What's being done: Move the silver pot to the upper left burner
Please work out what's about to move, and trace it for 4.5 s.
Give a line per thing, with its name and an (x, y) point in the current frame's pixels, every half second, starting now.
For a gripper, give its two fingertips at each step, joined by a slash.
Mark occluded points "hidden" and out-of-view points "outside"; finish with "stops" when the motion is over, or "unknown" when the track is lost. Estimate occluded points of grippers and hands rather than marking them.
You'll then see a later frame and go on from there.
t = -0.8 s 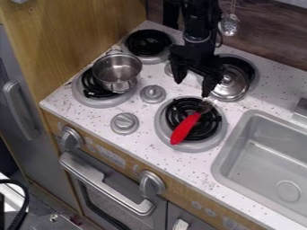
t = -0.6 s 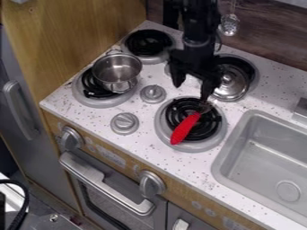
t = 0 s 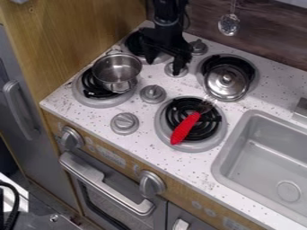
silver pot: (117, 72) (117, 72) (117, 72) (119, 71) (135, 63) (141, 44) (146, 41) (149, 39) stops
black robot gripper: (150, 64)/(176, 75) (132, 66)/(157, 75) (134, 77)/(155, 83) (137, 78)/(145, 83) (151, 73)/(155, 77) (157, 54)/(161, 57) (161, 51)/(165, 53) (162, 49)/(167, 52) (153, 48)/(169, 57) (145, 52)/(168, 63)

